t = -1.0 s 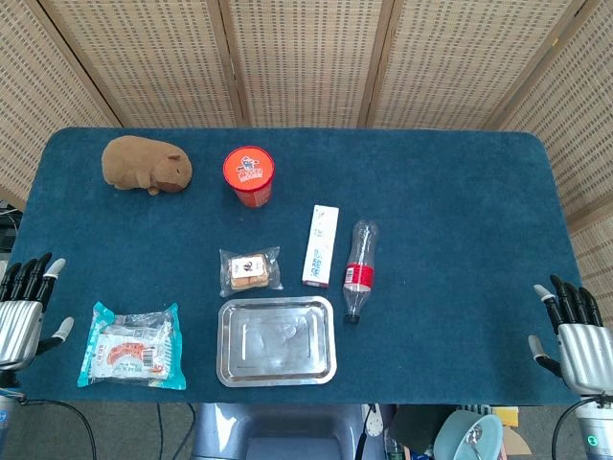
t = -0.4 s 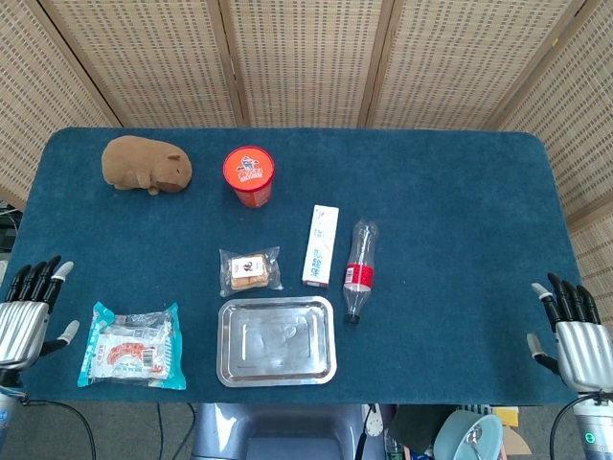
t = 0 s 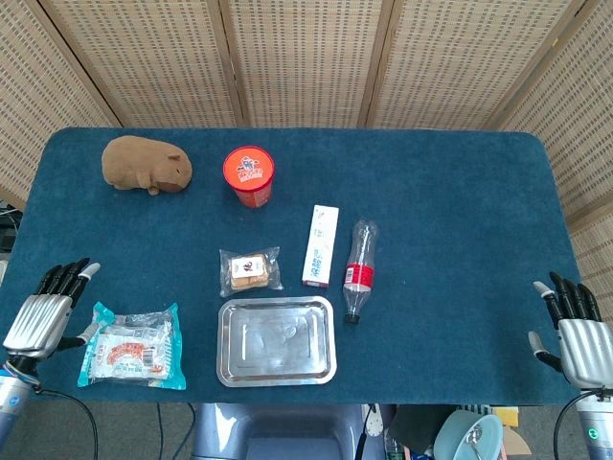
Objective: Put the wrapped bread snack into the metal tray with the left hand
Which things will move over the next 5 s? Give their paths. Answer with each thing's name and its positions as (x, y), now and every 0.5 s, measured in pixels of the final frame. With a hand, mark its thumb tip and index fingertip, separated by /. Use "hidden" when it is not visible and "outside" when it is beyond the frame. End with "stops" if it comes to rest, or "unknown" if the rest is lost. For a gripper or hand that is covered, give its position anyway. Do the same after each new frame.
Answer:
wrapped bread snack: (250, 270) (250, 270) (250, 270) (250, 270) (250, 270) (250, 270) (250, 270) (249, 271) (248, 267) (260, 280) (272, 309)
left robot hand: (97, 325)/(99, 265) (140, 329)/(164, 257) (179, 305)/(193, 247) (211, 303)/(228, 244) (232, 301)/(250, 244) (240, 298)/(257, 243) (243, 294)/(259, 244) (242, 290)/(256, 252) (240, 286)/(254, 250) (252, 299)/(266, 262) (262, 327)/(281, 290)
right robot hand: (532, 333)/(536, 284) (539, 334)/(547, 285) (557, 347)/(569, 297) (562, 352)/(574, 303) (565, 357)/(578, 308) (567, 364)/(580, 314) (564, 372)/(576, 322) (558, 376)/(571, 327) (558, 376)/(571, 327) (553, 373)/(565, 323) (547, 370)/(560, 321)

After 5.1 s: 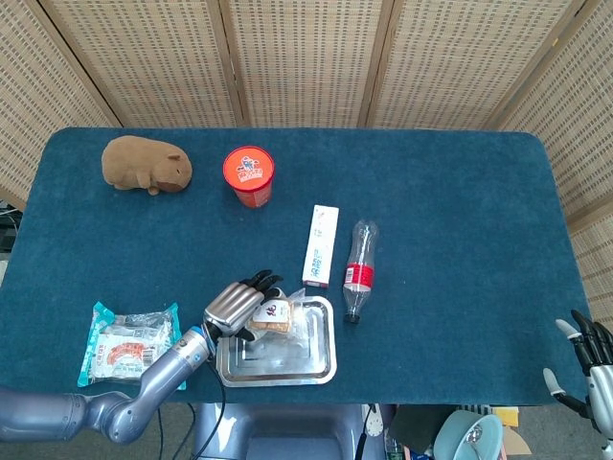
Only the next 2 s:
wrapped bread snack: (274, 315) (275, 335) (274, 347) (270, 353) (270, 353)
left robot hand: (264, 333)/(284, 296) (265, 351)/(285, 316) (260, 360)/(282, 317) (223, 354)/(249, 297) (154, 338)/(178, 272)

